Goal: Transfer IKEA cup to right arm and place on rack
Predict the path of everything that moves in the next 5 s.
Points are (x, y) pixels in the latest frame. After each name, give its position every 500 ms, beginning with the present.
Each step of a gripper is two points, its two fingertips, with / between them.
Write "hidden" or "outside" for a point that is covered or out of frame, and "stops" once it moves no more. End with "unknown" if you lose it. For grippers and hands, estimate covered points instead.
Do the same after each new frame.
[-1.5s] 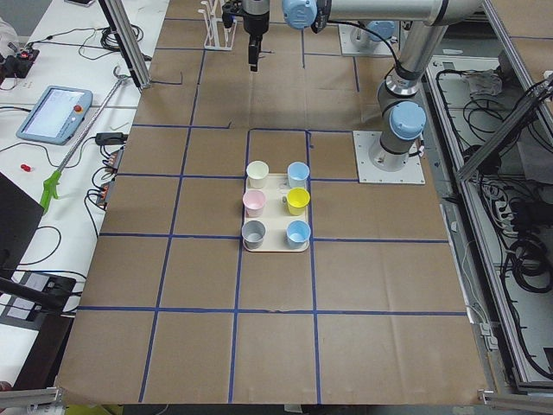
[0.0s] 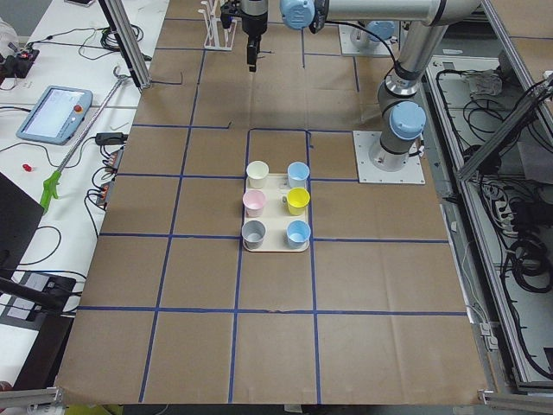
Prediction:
cream cup: (257, 174) (257, 174) (257, 174) (257, 174) (257, 174) (257, 174) (258, 174) (258, 175) (258, 175) (245, 154) (228, 125)
robot's left gripper: (255, 74)/(259, 56) (258, 84)/(260, 66) (260, 118)/(261, 97) (259, 143)/(261, 122) (259, 158)/(260, 137) (259, 169)/(260, 149) (259, 174)/(260, 155) (259, 171)/(260, 161) (261, 166)/(261, 166) (257, 145)/(257, 144) (239, 116)/(239, 116)
robot's right gripper: outside outside outside outside outside (269, 4)/outside (257, 8)/(266, 10) (257, 8)/(268, 19) (260, 6)/(270, 20) (259, 3)/(267, 19) (257, 6)/(266, 22)

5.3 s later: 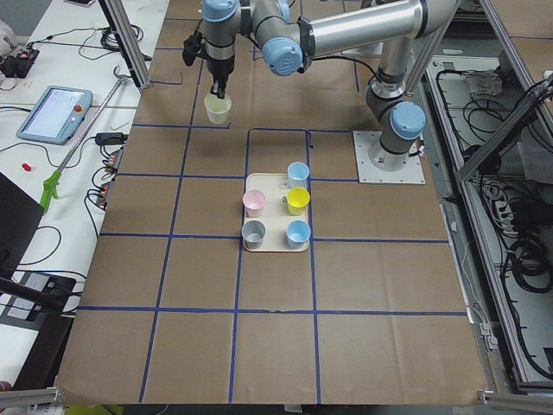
cream cup: (218, 108) (209, 71) (207, 43) (222, 40) (237, 37) (248, 35) stops
robot's left gripper: (221, 97)/(221, 97) (198, 57)/(198, 57) (217, 39)/(217, 38) (245, 35)/(246, 35) (255, 33)/(256, 33) stops
robot's right gripper: (256, 5)/(265, 22) (256, 5)/(264, 21) (255, 4)/(264, 20) (252, 7)/(261, 24) (246, 7)/(258, 25) (243, 16)/(255, 34) (241, 17)/(254, 35) (241, 20)/(254, 37) (238, 21)/(251, 39) (235, 26)/(248, 43) (235, 30)/(246, 43)

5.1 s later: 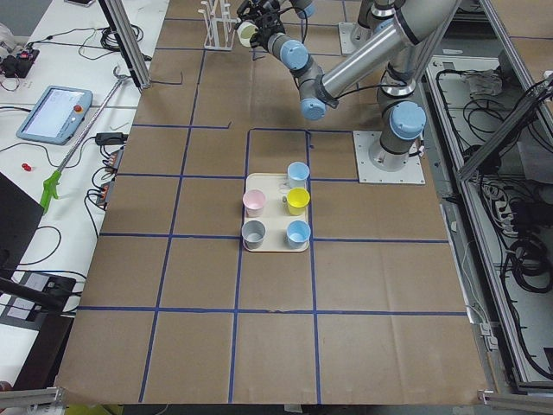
cream cup: (248, 35) (248, 34) (248, 33) (239, 21) (229, 9) hidden hidden hidden (199, 3) (200, 9) (201, 15)
robot's left gripper: (257, 32)/(257, 32) (255, 30)/(257, 30) (247, 35)/(266, 25) (244, 42)/(263, 30) (226, 61)/(243, 46) (214, 87)/(223, 69) (236, 86)/(238, 67) (261, 73)/(261, 55) (280, 91)/(280, 73) (293, 127)/(293, 107) (293, 152)/(294, 131)
robot's right gripper: (235, 31)/(245, 43) (235, 31)/(245, 43) (235, 30)/(244, 42) (224, 17)/(232, 29) outside/(220, 7) outside outside outside (190, 0)/outside (193, 7)/(194, 0) (194, 7)/outside

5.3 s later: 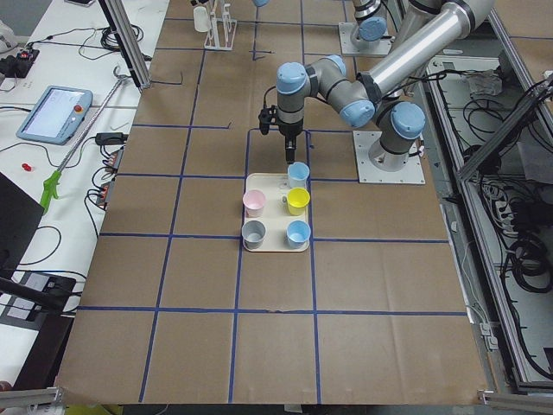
light blue cup: (298, 175) (298, 175) (298, 175) (298, 176) (297, 177) (292, 169) (269, 144) (226, 105) (201, 69) (191, 39) (205, 34)
robot's left gripper: (291, 162)/(292, 142) (293, 172)/(294, 152) (297, 176)/(297, 156) (301, 177)/(301, 159) (300, 172)/(300, 166) (292, 161)/(292, 160) (274, 126)/(274, 125) (231, 96)/(231, 95) (201, 60)/(201, 60) (201, 36)/(202, 36) (220, 38)/(221, 37)
robot's right gripper: (192, 5)/outside outside outside outside outside/(216, 6) (215, 0)/(223, 16) (219, 2)/(228, 19) stops

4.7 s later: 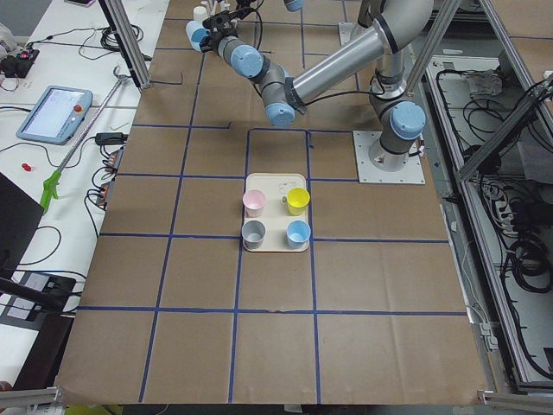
light blue cup: (198, 35) (209, 34) (221, 34) stops
robot's left gripper: (207, 35)/(208, 34) (227, 38)/(228, 37) (232, 36)/(232, 36) (232, 35)/(233, 35) (232, 35)/(232, 35) (232, 35)/(232, 35) (232, 35)/(232, 35) (232, 35)/(232, 35) (231, 35)/(232, 34) (230, 35)/(232, 34) (223, 37)/(238, 32)
robot's right gripper: (218, 3)/(228, 20) (218, 3)/(228, 22) (220, 6)/(231, 26) (225, 13)/(236, 32) (224, 15)/(236, 34) (218, 20)/(230, 39) (214, 22)/(226, 41) (212, 22)/(224, 41) stops

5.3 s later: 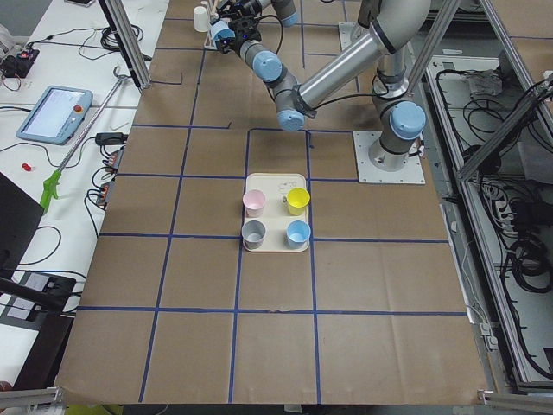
light blue cup: (222, 33) hidden hidden hidden hidden hidden hidden hidden hidden hidden (208, 3)
robot's left gripper: (220, 39)/(242, 31) (215, 52)/(236, 42) (195, 64)/(213, 49) (184, 77)/(196, 59) (218, 85)/(222, 66) (248, 76)/(250, 59) stops
robot's right gripper: (212, 26)/(220, 40) (207, 19)/(215, 33) outside/(201, 9) outside outside outside outside outside outside outside outside

